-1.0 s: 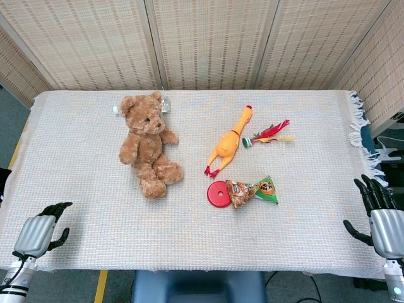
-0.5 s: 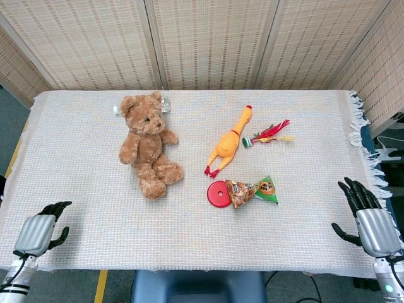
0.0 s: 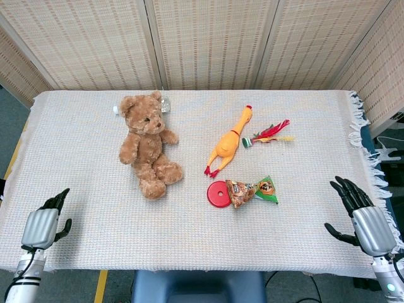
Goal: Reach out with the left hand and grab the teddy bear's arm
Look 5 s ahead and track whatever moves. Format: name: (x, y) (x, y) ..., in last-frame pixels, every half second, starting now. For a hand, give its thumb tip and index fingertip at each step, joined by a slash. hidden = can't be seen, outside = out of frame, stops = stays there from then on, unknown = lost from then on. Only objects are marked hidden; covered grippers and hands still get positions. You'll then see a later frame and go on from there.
left hand: (70, 219)/(69, 188) (102, 198)/(101, 167) (115, 182)/(112, 152) (127, 172)/(119, 142) (136, 166)/(124, 137) (143, 166)/(131, 139) (139, 162)/(132, 142) (134, 158)/(130, 143) (131, 159)/(129, 146) (131, 162)/(129, 149) (131, 164)/(129, 152)
right hand: (325, 223)/(330, 182) (325, 223)/(328, 180) (322, 226)/(324, 183) (321, 225)/(321, 182) (320, 223)/(321, 180) stops

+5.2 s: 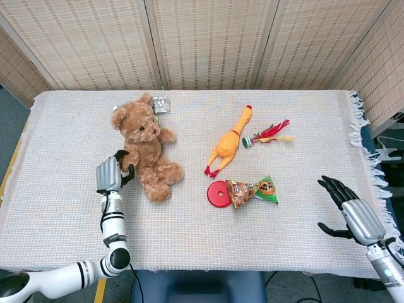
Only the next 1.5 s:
left hand: (131, 165)/(129, 153) (131, 163)/(129, 150) (130, 161)/(129, 146) (128, 162)/(126, 141)

